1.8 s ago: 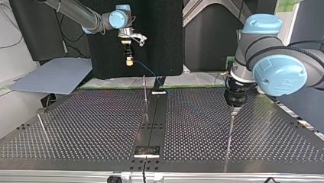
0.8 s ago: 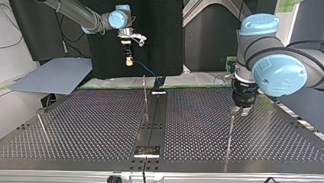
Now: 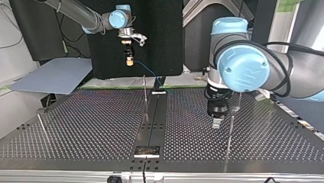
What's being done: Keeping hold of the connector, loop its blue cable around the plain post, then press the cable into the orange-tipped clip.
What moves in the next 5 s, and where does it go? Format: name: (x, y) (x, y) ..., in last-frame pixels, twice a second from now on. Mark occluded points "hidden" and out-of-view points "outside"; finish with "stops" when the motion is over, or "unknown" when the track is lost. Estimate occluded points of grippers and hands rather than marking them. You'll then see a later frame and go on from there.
robot's left gripper: (217, 121) (192, 113) (198, 113) (216, 117) (214, 116) (208, 114) (199, 108) (189, 101) (184, 100) (179, 99) (178, 94)

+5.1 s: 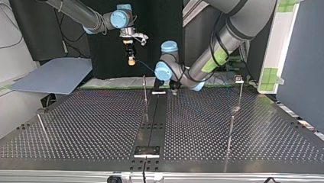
robot's left gripper: (177, 92) (169, 82) (161, 81) (155, 80) (155, 79) (155, 80) (157, 79) (158, 81) (157, 81) (156, 83) (154, 86)
robot's right gripper: (132, 62) (133, 62) (133, 62) (132, 62) (132, 62) (132, 62) (131, 63) (132, 64) (131, 67) (129, 72) (125, 74)

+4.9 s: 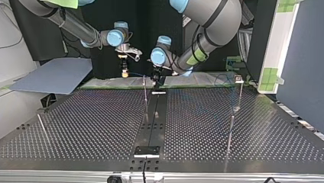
blue cable with connector: (200, 107) (199, 108) (199, 109) (198, 108) (198, 107) (197, 105) (197, 104) (197, 102) stops
robot's left gripper: (154, 84) (153, 90) (155, 95) (157, 94) (158, 93) (157, 90) (156, 84) (154, 80) (150, 75) (150, 74) (149, 72)
robot's right gripper: (126, 74) (122, 78) (120, 84) (117, 88) (116, 87) stops

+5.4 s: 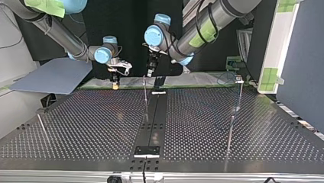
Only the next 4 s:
robot's left gripper: (150, 73) (154, 69) (159, 65) stops

